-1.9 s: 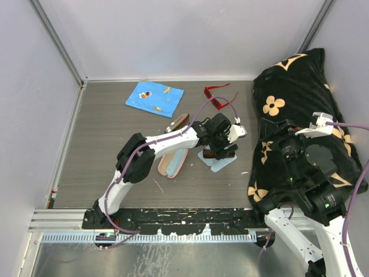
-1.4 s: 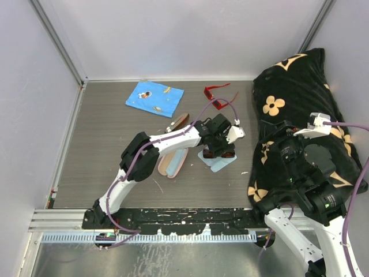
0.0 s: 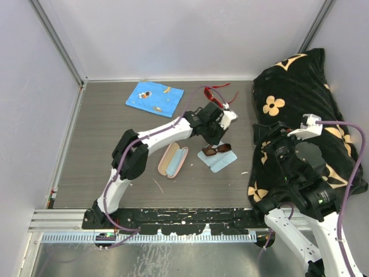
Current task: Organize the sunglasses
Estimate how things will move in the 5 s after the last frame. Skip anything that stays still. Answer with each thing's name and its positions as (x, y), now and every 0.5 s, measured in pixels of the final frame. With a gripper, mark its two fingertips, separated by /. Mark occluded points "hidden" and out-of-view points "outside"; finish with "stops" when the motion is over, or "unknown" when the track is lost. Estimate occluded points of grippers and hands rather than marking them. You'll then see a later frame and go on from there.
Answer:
robot's left gripper: (216, 141)/(218, 143) (209, 137)/(210, 138) (207, 142)/(209, 142) (206, 144)/(208, 145) (207, 145)/(209, 145) (207, 146)/(209, 146) (208, 146)/(210, 146) (208, 146)/(210, 146) (208, 147)/(210, 147) (210, 141)/(216, 142) (209, 135)/(218, 137)
robot's right gripper: (254, 123)/(268, 128) (234, 139)/(244, 145) (221, 152)/(226, 157) (219, 148)/(223, 153) (216, 149)/(219, 151) (215, 147)/(218, 150) (215, 149)/(217, 151) (215, 149)/(216, 151) (215, 149)/(216, 149) (215, 145)/(216, 145) (216, 142)/(217, 143)

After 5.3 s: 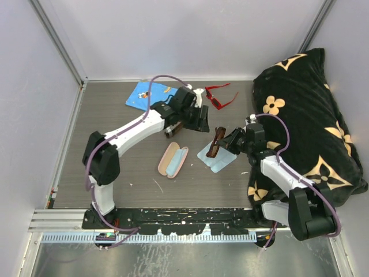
brown tortoiseshell sunglasses: (216, 143) (216, 144) (216, 146) (216, 147) (215, 148) (214, 150) (214, 152) (213, 154) (197, 160) (182, 167) (178, 169)
pink glasses case: (173, 160) (173, 160) (174, 161) (175, 161) (175, 161) (173, 165) (170, 168) (167, 172) stops
robot's left gripper: (199, 128)/(208, 130) (157, 136)/(168, 138) (158, 152)/(168, 154) (165, 156)/(170, 156) (166, 157)/(168, 157) (160, 156)/(162, 157) (158, 163)/(161, 165) (158, 165)/(166, 167) (160, 167)/(167, 169) stops
robot's right gripper: (218, 142)/(219, 143) (218, 144)/(219, 145) (217, 148)/(218, 148) (217, 148)/(218, 148) (217, 148)/(218, 148) (217, 149)/(217, 150) (215, 153)/(216, 154) (215, 154)/(216, 154) (199, 160)/(200, 160) (184, 166)/(185, 166) (176, 168)/(177, 168)

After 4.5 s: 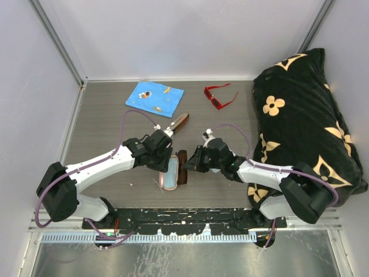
brown tortoiseshell sunglasses: (182, 167) (178, 169) (173, 170) (170, 171) stops
robot's right gripper: (184, 166)/(184, 166) (176, 168)/(177, 168) (173, 170)/(174, 170) (171, 170)/(172, 171) (170, 171)/(172, 171) (170, 168)/(176, 169) (175, 168)/(180, 169) (178, 168)/(179, 168) (183, 167)/(183, 167) (180, 171)/(180, 171) (179, 171)/(180, 171)

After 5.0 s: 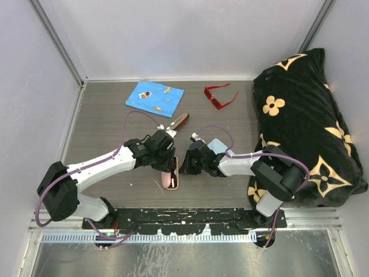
pink glasses case: (170, 173) (171, 174) (171, 174) (171, 174) (161, 165) (147, 153) (133, 142) (124, 141) (126, 145) stops
robot's left gripper: (166, 169)/(171, 170) (170, 172)/(175, 173) (164, 165)/(175, 168) (158, 166)/(178, 168) (163, 171)/(178, 173) (154, 159)/(168, 160) (126, 141)/(139, 140) (118, 143)/(131, 141) (116, 142)/(133, 140) (132, 119)/(151, 120) (163, 115)/(179, 121)
robot's right gripper: (179, 171)/(180, 171) (179, 171)/(180, 171) (185, 158)/(189, 158) (206, 141)/(221, 144) (213, 141)/(229, 145) (210, 142)/(226, 144) (204, 145)/(221, 145) (199, 151)/(216, 149) (199, 150)/(217, 148) (206, 143)/(224, 143) (207, 144)/(225, 146)

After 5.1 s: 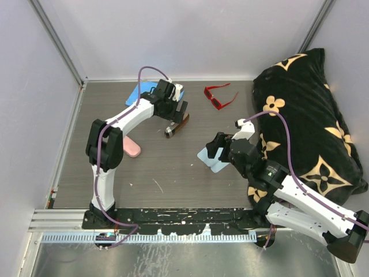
brown plaid glasses case: (177, 125) (177, 126) (177, 140) (175, 163) (175, 173) (176, 174) (176, 174) (176, 174) (176, 174) (173, 174) (167, 174)
robot's left gripper: (166, 117)/(182, 122) (174, 122)/(184, 127) (170, 133)/(176, 136) (168, 160)/(176, 161) (171, 172)/(178, 173) (168, 174)/(184, 175) (166, 166)/(184, 166) (165, 168)/(178, 167) (167, 171)/(181, 171) (169, 171)/(179, 171) (161, 172)/(169, 171)
robot's right gripper: (207, 145)/(225, 146) (208, 146)/(226, 147) (209, 146)/(227, 147) (210, 147)/(227, 149) (209, 149)/(227, 150) (209, 149)/(227, 150) (209, 150)/(226, 152) (209, 150)/(227, 153) (207, 153)/(225, 156) (201, 159)/(218, 161) (194, 161)/(210, 163)

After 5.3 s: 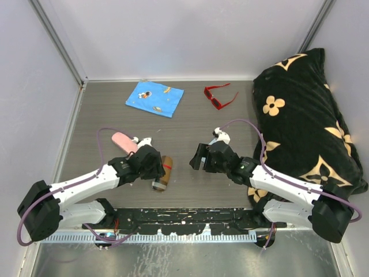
brown plaid glasses case: (163, 173) (161, 172) (162, 172) (162, 172) (162, 172) (162, 172) (163, 172) (168, 167) (184, 131) (180, 120) (177, 121)
robot's left gripper: (154, 173)/(164, 172) (156, 175)/(166, 174) (154, 171)/(165, 169) (132, 157)/(148, 152) (116, 156)/(134, 149) (112, 157)/(130, 150) (112, 157)/(130, 150) (117, 157)/(135, 150) (136, 141)/(152, 139) (155, 123)/(164, 128) (166, 114)/(171, 122)
robot's right gripper: (191, 163)/(206, 165) (187, 161)/(203, 163) (181, 157)/(198, 155) (169, 156)/(184, 147) (158, 169)/(169, 155) (157, 178)/(166, 164) (159, 177)/(166, 166) (164, 175)/(173, 166) (181, 133)/(190, 130) (179, 124)/(184, 117) (178, 125)/(180, 119)

